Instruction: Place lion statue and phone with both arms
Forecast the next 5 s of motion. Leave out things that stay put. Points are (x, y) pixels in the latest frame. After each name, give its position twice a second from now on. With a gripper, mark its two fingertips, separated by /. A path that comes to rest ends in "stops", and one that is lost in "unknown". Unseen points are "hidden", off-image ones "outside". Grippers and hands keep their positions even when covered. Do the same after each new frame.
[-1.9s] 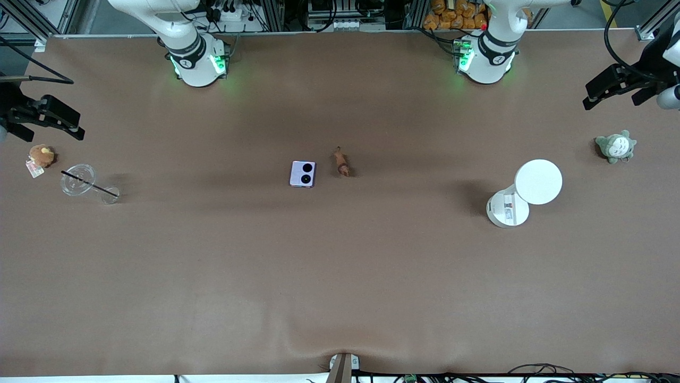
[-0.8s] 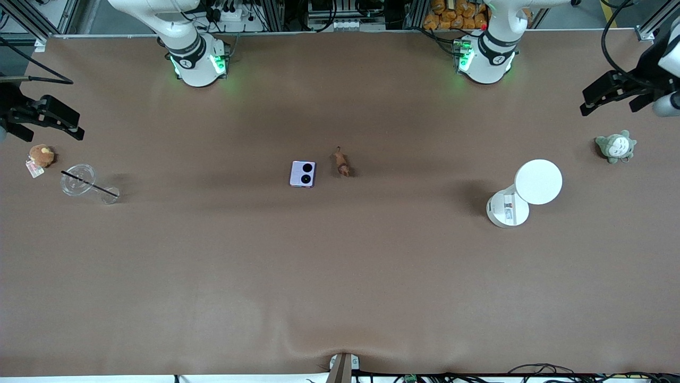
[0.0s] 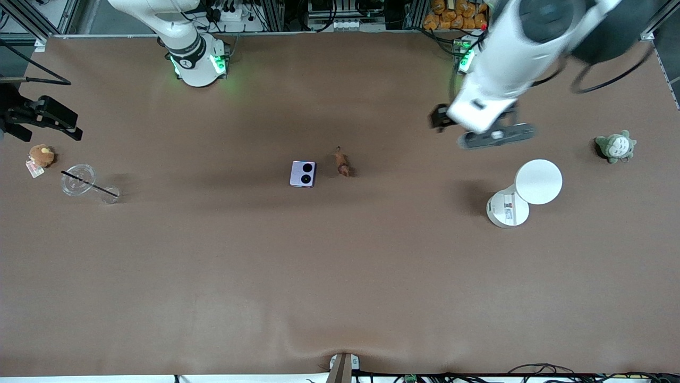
robot's left gripper: (440, 130)/(480, 123) (371, 150)/(403, 139) (338, 168)/(364, 155) (331, 173)/(353, 162) (340, 175)/(349, 170) (370, 201)/(381, 198) (422, 223)/(434, 221) (448, 223)/(459, 222) (458, 219)/(470, 219) (468, 218)/(479, 218) (472, 218)/(483, 218)
robot's right gripper: (33, 138)/(80, 136) (33, 138)/(80, 136) (33, 138)/(80, 137) (33, 138)/(80, 137) (33, 138)/(80, 137) (50, 147)/(94, 141) (106, 169)/(144, 162) (196, 164)/(232, 161) (262, 182)/(292, 180) (281, 178)/(310, 178) (289, 178)/(315, 176)

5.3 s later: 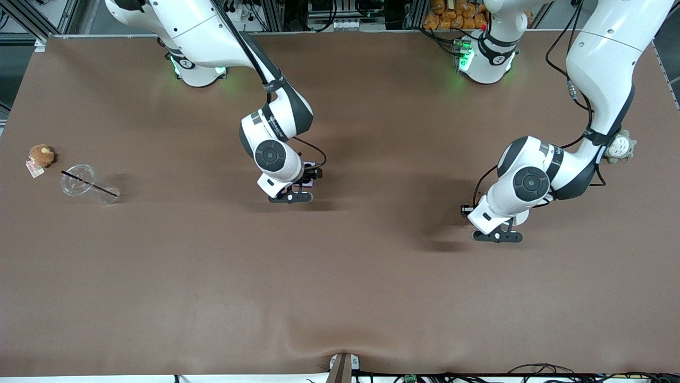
lavender flip phone: (303, 173) (303, 173) (303, 173) (303, 173) (277, 179) (233, 186) (178, 192) (148, 195) stops
robot's left gripper: (472, 218)/(483, 218) (472, 217)/(483, 218) (467, 218)/(493, 219) (469, 215)/(502, 217) (494, 199)/(534, 196) (520, 178)/(566, 172) (566, 153)/(615, 147) (600, 116)/(652, 111) (589, 116)/(639, 111) (578, 115)/(629, 112) (579, 115)/(629, 111)
robot's right gripper: (288, 177)/(315, 176) (289, 175)/(316, 174) (291, 176)/(317, 174) (292, 177)/(314, 175) (273, 182)/(297, 182) (216, 189)/(242, 190) (164, 195)/(190, 195) (127, 201)/(152, 201) (138, 196)/(161, 196) stops

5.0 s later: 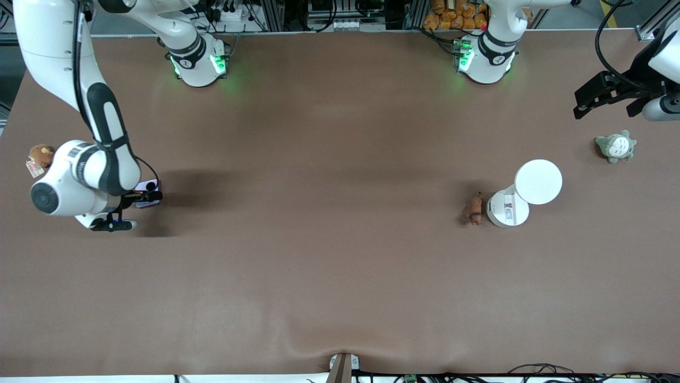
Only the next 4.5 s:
robot's left gripper: (579, 115)/(629, 111) (580, 115)/(630, 111) (580, 114)/(630, 111) (580, 113)/(630, 109) (579, 108)/(629, 105) (580, 102)/(630, 98) stops
robot's right gripper: (134, 197)/(160, 196) (102, 218)/(132, 215) (69, 223)/(104, 220) (40, 217)/(80, 212) outside/(45, 147) (17, 140)/(64, 135) (27, 131)/(72, 126) stops

